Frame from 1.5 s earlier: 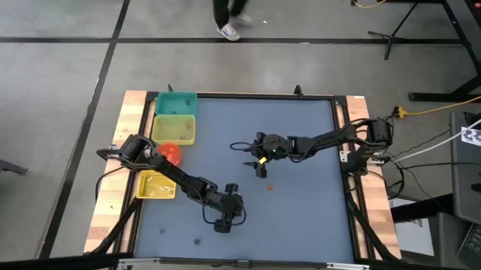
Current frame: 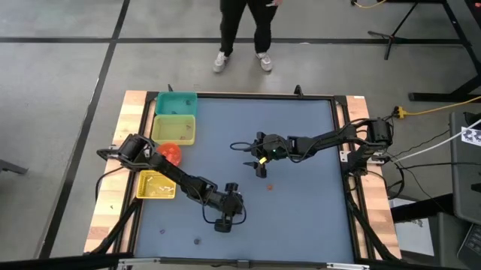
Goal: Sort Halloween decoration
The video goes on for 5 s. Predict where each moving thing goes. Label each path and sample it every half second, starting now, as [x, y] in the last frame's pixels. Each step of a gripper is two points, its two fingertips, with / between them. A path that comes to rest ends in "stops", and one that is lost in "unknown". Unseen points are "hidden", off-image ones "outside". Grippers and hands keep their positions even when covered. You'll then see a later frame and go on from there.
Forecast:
robot's left gripper: [242, 213]/[242, 213] [244, 214]/[244, 214] [230, 195]/[230, 195] [210, 152]/[210, 152] [194, 138]/[194, 138] [193, 130]/[193, 130] [192, 128]/[192, 130] [190, 126]/[193, 131] [190, 126]/[193, 131] [194, 126]/[198, 131] [209, 155]/[212, 160]

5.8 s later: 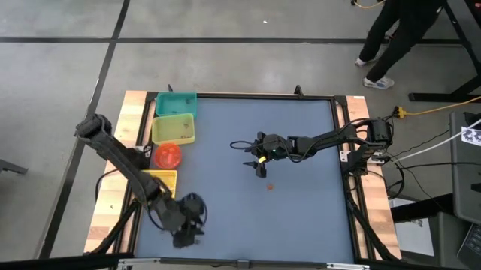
robot's left gripper: [204, 225]/[204, 233] [200, 239]/[200, 246] [197, 240]/[196, 248] [198, 237]/[197, 245] [197, 238]/[197, 246] [200, 239]/[200, 247] [198, 240]/[197, 246] [197, 240]/[197, 244] [199, 238]/[199, 242] [203, 216]/[204, 219] [196, 171]/[198, 174]

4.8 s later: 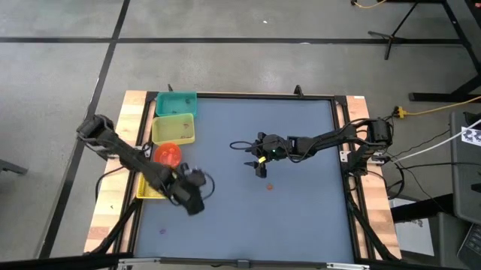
robot's left gripper: [200, 190]/[201, 194] [191, 140]/[193, 142] [183, 106]/[186, 108] [175, 94]/[179, 95] [173, 93]/[177, 94] [171, 91]/[178, 94] [171, 91]/[178, 94] [169, 100]/[175, 103] stops
robot's right gripper: [244, 163]/[246, 152] [244, 163]/[246, 152] [244, 163]/[246, 152] [244, 163]/[246, 152] [244, 163]/[246, 152] [244, 163]/[246, 152] [244, 165]/[245, 154] [251, 170]/[250, 158] [270, 191]/[267, 178] stops

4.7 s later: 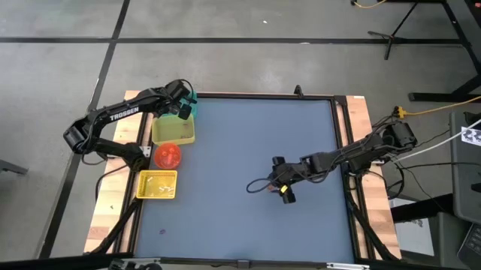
small orange pumpkin: [270, 187] hidden hidden hidden hidden [256, 173] [248, 164] [242, 157] [238, 151] [236, 151] hidden
robot's left gripper: [169, 102]/[175, 104] [169, 102]/[175, 104] [169, 102]/[175, 104] [169, 102]/[175, 104] [170, 102]/[176, 105] [182, 108]/[187, 111] [213, 128]/[216, 131] [227, 142]/[231, 146] [233, 144]/[236, 147] [235, 147]/[238, 151] [236, 147]/[238, 150]
robot's right gripper: [271, 191]/[268, 179] [269, 194]/[266, 182] [269, 192]/[267, 183] [269, 190]/[268, 185] [266, 190]/[265, 185] [255, 177]/[255, 172] [244, 168]/[245, 163] [240, 156]/[242, 151] [235, 153]/[236, 147] stops

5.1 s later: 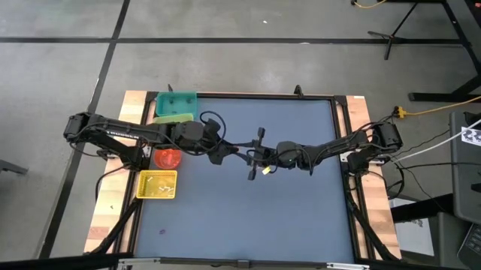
robot's left gripper: [236, 147]/[238, 150] [236, 147]/[238, 150] [236, 147]/[238, 150] [237, 148]/[237, 149] [237, 148]/[238, 149] [237, 147]/[238, 149] [226, 141]/[227, 142] [193, 135]/[195, 136] [177, 142]/[179, 143] [171, 151]/[173, 152] [171, 151]/[174, 154]
robot's right gripper: [232, 151]/[233, 146] [232, 149]/[234, 144] [232, 150]/[233, 144] [232, 150]/[233, 144] [232, 150]/[233, 144] [231, 153]/[234, 140] [238, 162]/[240, 149] [249, 166]/[250, 154] stops

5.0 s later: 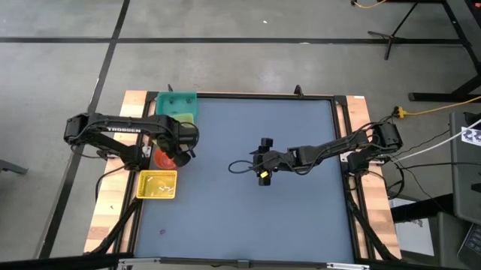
robot's left gripper: [171, 151]/[174, 154] [171, 149]/[175, 154] [171, 159]/[177, 165] [163, 191]/[170, 196] [156, 221]/[164, 225] [155, 231]/[160, 237] stops

